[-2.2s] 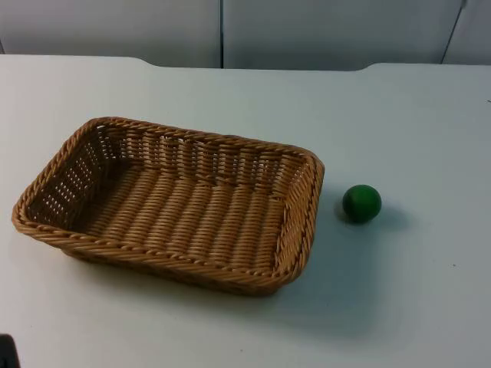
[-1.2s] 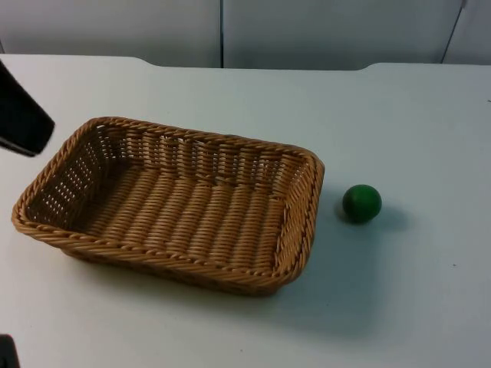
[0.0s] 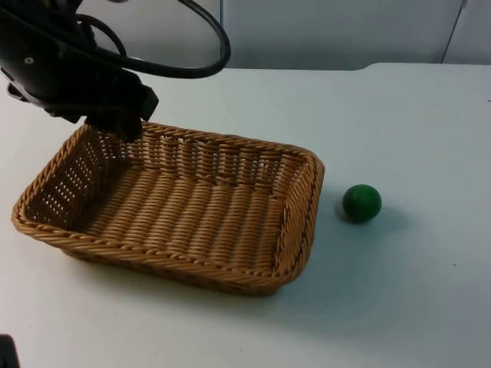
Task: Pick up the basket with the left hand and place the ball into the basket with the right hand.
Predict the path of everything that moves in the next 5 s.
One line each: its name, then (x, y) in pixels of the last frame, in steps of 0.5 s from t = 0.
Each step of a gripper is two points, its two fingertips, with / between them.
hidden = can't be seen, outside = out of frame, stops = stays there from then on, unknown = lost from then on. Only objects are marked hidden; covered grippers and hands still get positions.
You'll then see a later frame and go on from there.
brown wicker basket: (175, 205) (175, 205) (175, 205) (175, 205) (184, 209) (190, 187) (199, 160) (209, 128) (213, 114) stops
robot's left gripper: (87, 121)/(133, 137) (73, 142)/(116, 156) (57, 147)/(100, 161) (66, 176)/(106, 189) (79, 187)/(96, 190) (82, 156)/(94, 157) (83, 133)/(93, 132) (73, 115)/(84, 112) (85, 105)/(95, 101) stops

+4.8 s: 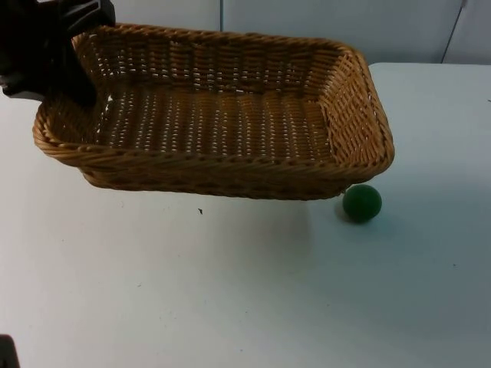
robot's right gripper: outside outside outside outside outside (433, 141)/outside (392, 176)/(450, 160) (399, 200)/(455, 177) (404, 177)/(465, 163) (409, 197)/(461, 170) (391, 221)/(437, 200)

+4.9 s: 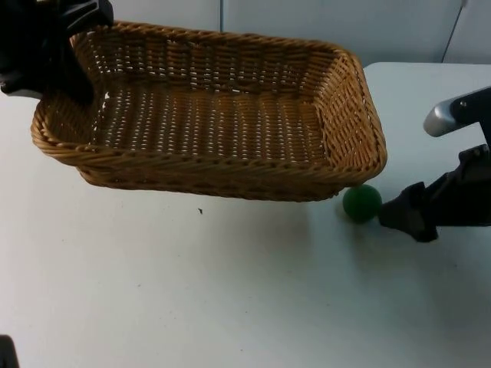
brown wicker basket: (210, 112) (209, 109) (208, 102) (206, 98) (206, 98) (206, 98) (206, 98) (206, 98) (206, 98) (203, 107) (193, 145)
green ball: (361, 203) (361, 203) (361, 202) (377, 186) (400, 163) hidden hidden (191, 57) (179, 79) (203, 102) (256, 176)
robot's left gripper: (82, 101)/(92, 97) (82, 98)/(92, 94) (81, 92)/(91, 88) (80, 89)/(90, 86) (80, 89)/(90, 85) (80, 89)/(90, 85) (80, 89)/(90, 85) (80, 89)/(90, 85) (80, 89)/(90, 85) (80, 86)/(89, 82) (72, 92)/(82, 89)
robot's right gripper: (398, 221)/(446, 200) (366, 205)/(403, 181) (357, 222)/(390, 202) (362, 220)/(383, 208) (410, 94)/(440, 88) outside outside (184, 71)/(217, 58) (189, 104)/(221, 90) (173, 82)/(215, 64) outside

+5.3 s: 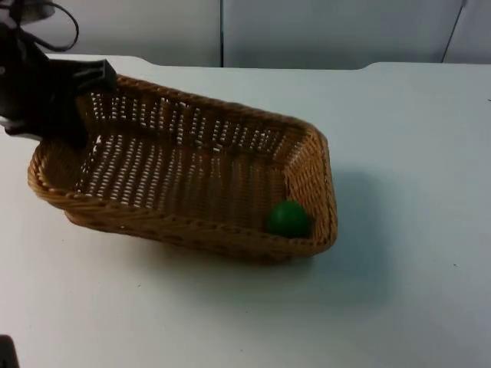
brown wicker basket: (187, 169) (180, 178) (175, 186) stops
green ball: (288, 221) (279, 221) (271, 221) stops
robot's left gripper: (77, 138)/(87, 136) (64, 167)/(79, 165) (44, 164)/(90, 158) (23, 47)/(25, 47) outside outside stops

